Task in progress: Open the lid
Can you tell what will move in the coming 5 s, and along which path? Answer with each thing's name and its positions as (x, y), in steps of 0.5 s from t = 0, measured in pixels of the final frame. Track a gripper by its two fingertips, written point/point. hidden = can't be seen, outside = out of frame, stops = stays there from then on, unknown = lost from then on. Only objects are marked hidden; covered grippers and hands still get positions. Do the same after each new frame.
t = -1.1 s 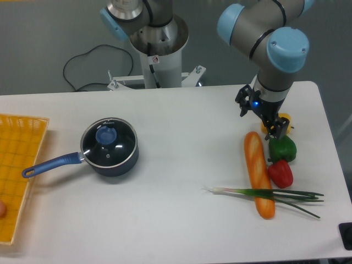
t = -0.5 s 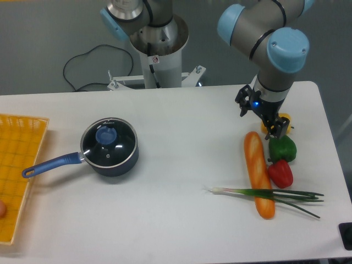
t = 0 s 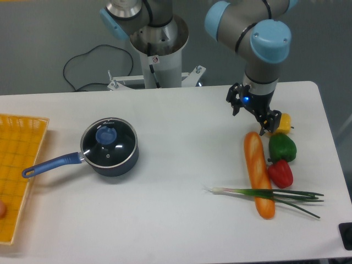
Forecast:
gripper: (262, 132)/(237, 114) (241, 125)/(218, 107) (215, 124)/(195, 105) (188, 122)/(168, 103) (161, 123)/(141, 105) (144, 119)/(124, 102) (145, 118)/(123, 103) (146, 118)/(122, 105) (146, 120)/(120, 108) (136, 126)/(111, 115) (132, 127)/(107, 115)

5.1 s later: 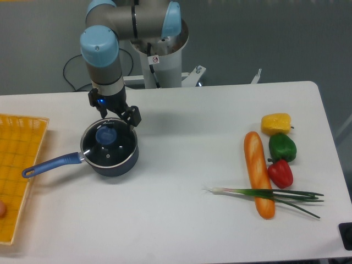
glass pot lid with blue knob: (109, 142) (109, 142) (109, 142) (109, 142) (109, 142) (109, 142) (109, 143) (109, 144) (112, 145) (127, 145) (141, 146)
gripper: (131, 127)/(106, 116) (125, 136)/(100, 125) (124, 138)/(99, 127) (120, 139)/(95, 127) (119, 141)/(94, 130) (118, 142)/(96, 132) (115, 142)/(99, 134) (112, 142)/(102, 137) (115, 145)/(104, 140) (133, 142)/(122, 137) (146, 144)/(135, 138)

